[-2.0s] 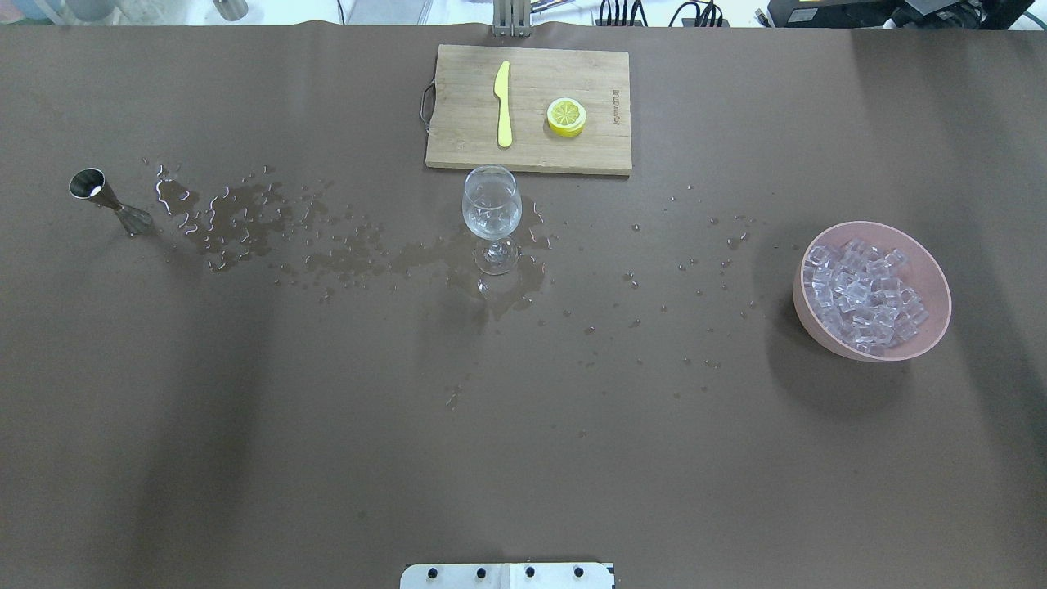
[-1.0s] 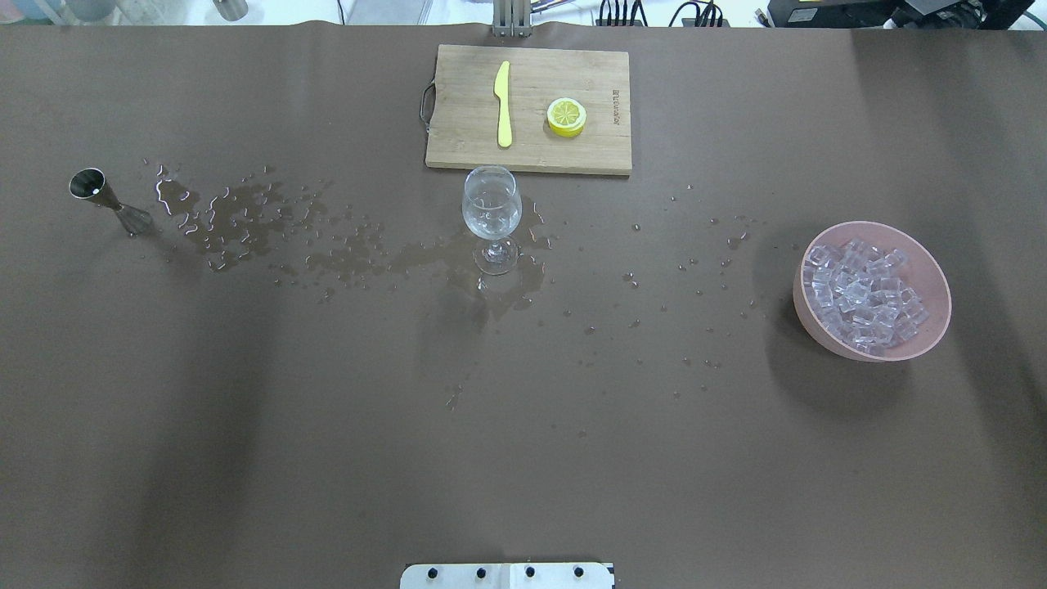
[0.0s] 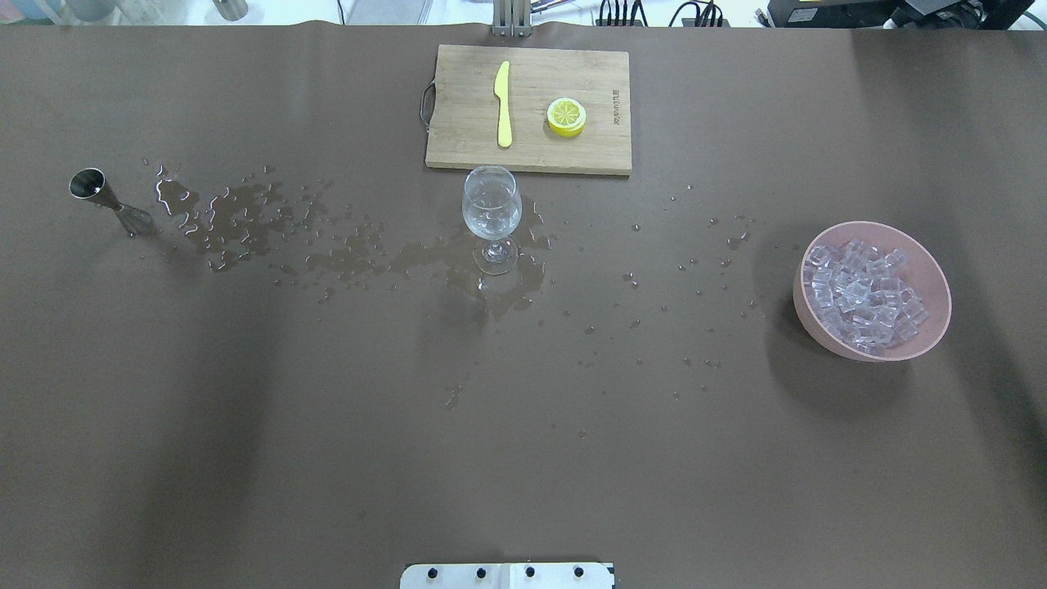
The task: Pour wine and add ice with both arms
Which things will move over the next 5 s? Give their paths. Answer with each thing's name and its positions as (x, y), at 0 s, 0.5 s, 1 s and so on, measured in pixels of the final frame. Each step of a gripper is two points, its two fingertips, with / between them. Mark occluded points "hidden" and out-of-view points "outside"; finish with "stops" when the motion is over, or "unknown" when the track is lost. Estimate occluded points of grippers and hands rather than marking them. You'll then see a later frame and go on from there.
robot's left gripper: outside outside outside outside outside outside outside/(5, 118) (12, 139)/(81, 114) (45, 148)/(109, 123) (41, 169)/(106, 146) (49, 182)/(113, 159)

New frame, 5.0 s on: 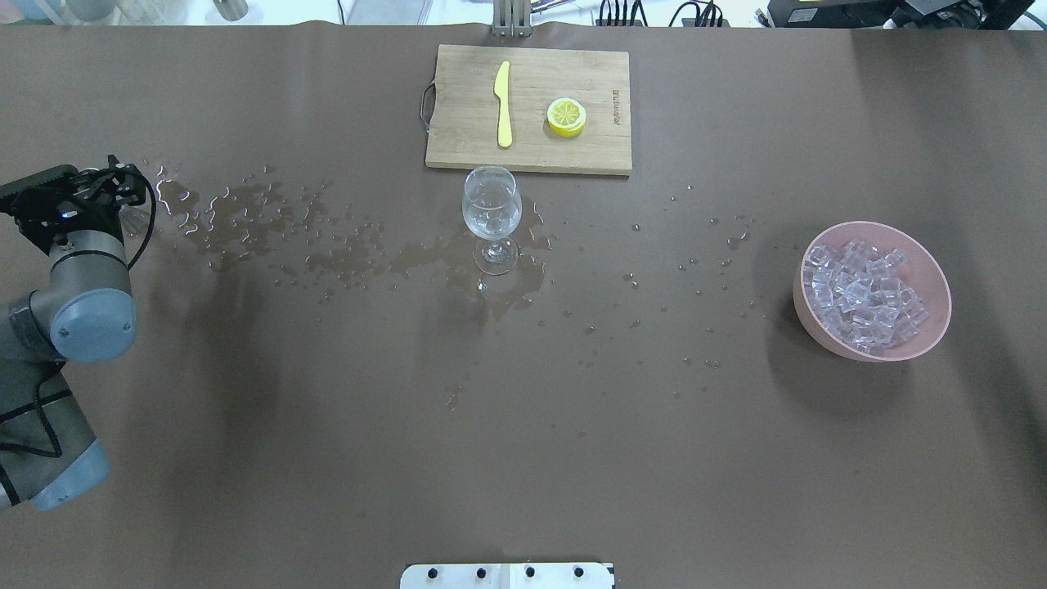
steel jigger: (110, 201) (110, 201) (110, 201) (109, 201) (107, 201) (113, 201) (118, 198) (119, 196) (137, 180) (175, 182) (228, 201)
robot's left gripper: (49, 183)/(113, 160) (52, 197)/(115, 174) (58, 203)/(121, 182) (68, 203)/(124, 183) (88, 194)/(114, 185) (99, 194)/(124, 185) (104, 193)/(128, 185) (108, 190)/(125, 184) (128, 170)/(145, 166) (177, 160)/(195, 162) (254, 192)/(267, 201)

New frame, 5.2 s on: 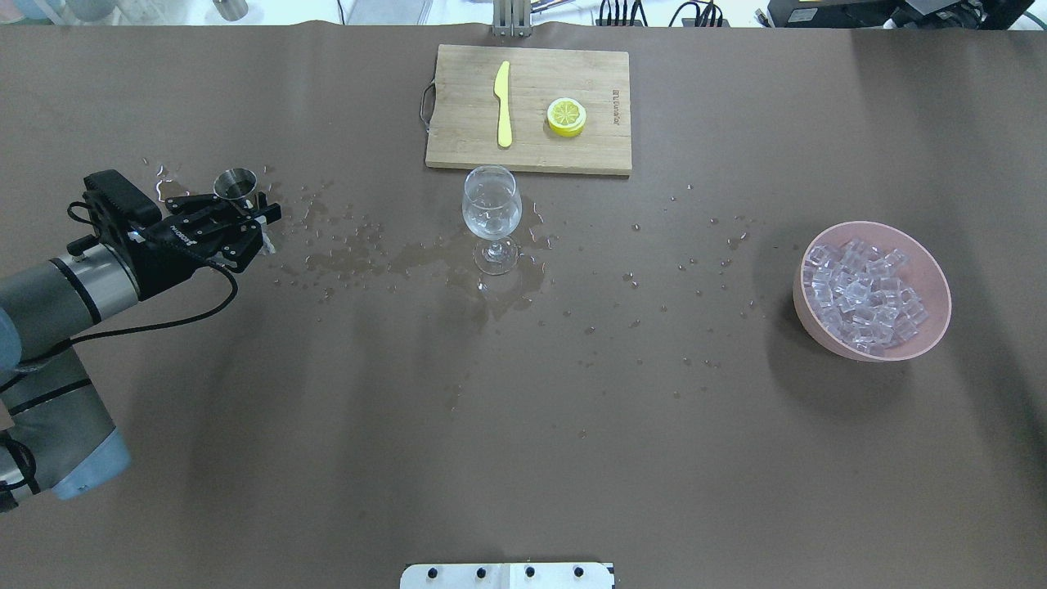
steel jigger: (247, 208) (270, 219) (347, 217) (393, 200) (418, 195) (428, 198) (438, 212) (446, 223) stops
robot's left gripper: (269, 200)/(282, 209) (305, 215)/(315, 229) (370, 216)/(377, 231) (407, 201)/(416, 216) (432, 193)/(443, 208) (437, 194)/(449, 208) (445, 209)/(457, 223) (446, 221)/(459, 236) stops

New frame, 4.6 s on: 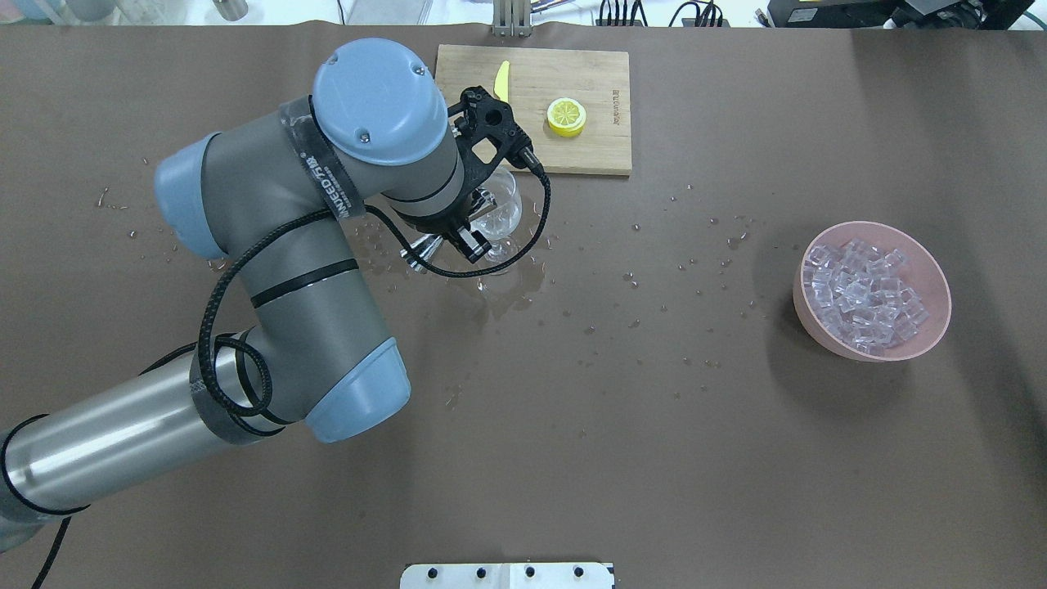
steel jigger: (452, 227) (452, 227) (451, 222) (450, 218) hidden hidden (442, 196) (441, 194) hidden (394, 142) (343, 135)
robot's left gripper: (448, 225)/(461, 240) (450, 224)/(463, 239) (447, 220)/(459, 236) (444, 215)/(456, 231) (437, 207)/(448, 224) (433, 196)/(443, 214) (432, 183)/(441, 201) (432, 175)/(442, 194) (429, 167)/(438, 186) (380, 143)/(392, 159) (333, 133)/(349, 145)

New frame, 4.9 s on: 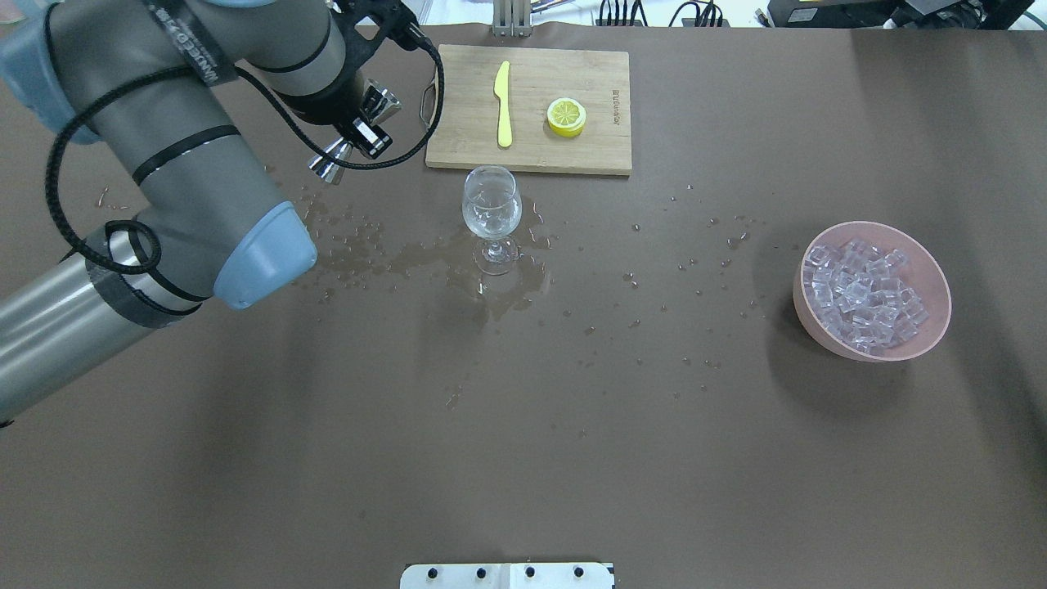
steel jigger: (355, 134) (289, 139) (212, 125) (152, 108) (102, 130) (53, 168) (59, 181) (77, 189) stops
robot's left gripper: (342, 133)/(357, 145) (297, 144)/(314, 153) (223, 126)/(242, 129) (162, 99)/(181, 95) (58, 128)/(78, 123) (31, 170)/(50, 165) (44, 170)/(64, 166) (28, 177)/(85, 164) (28, 170)/(95, 161) (32, 179)/(100, 177) (54, 194)/(119, 196)

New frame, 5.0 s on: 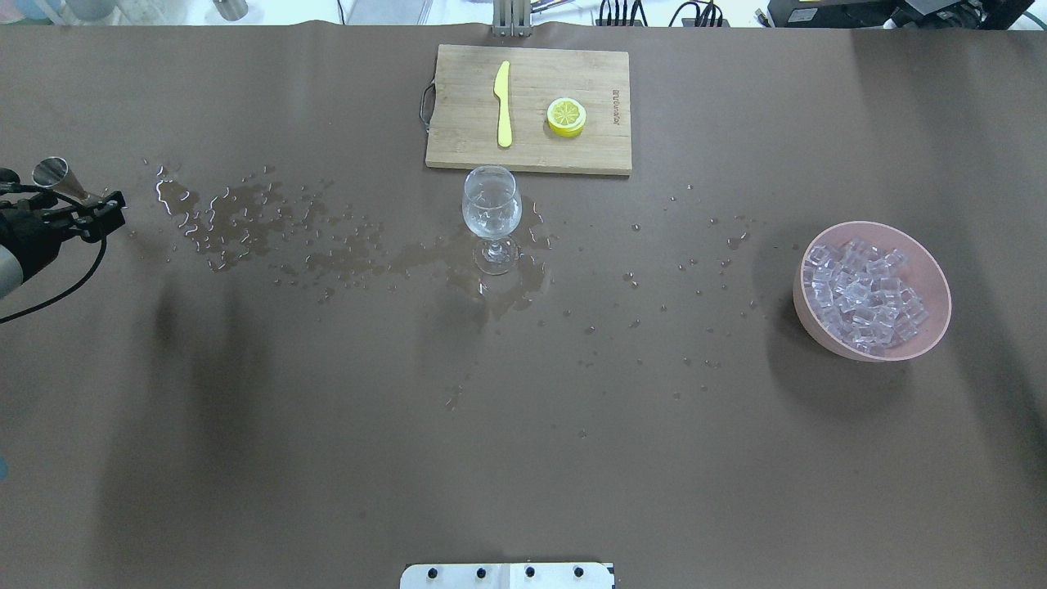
robot's left gripper: (57, 195)/(121, 198) (43, 188)/(107, 198) outside/(37, 201) outside outside outside outside stops
robot's right gripper: outside outside outside outside outside outside outside (989, 197)/outside (863, 252)/(933, 245) (832, 285)/(894, 277) (847, 296)/(892, 289)

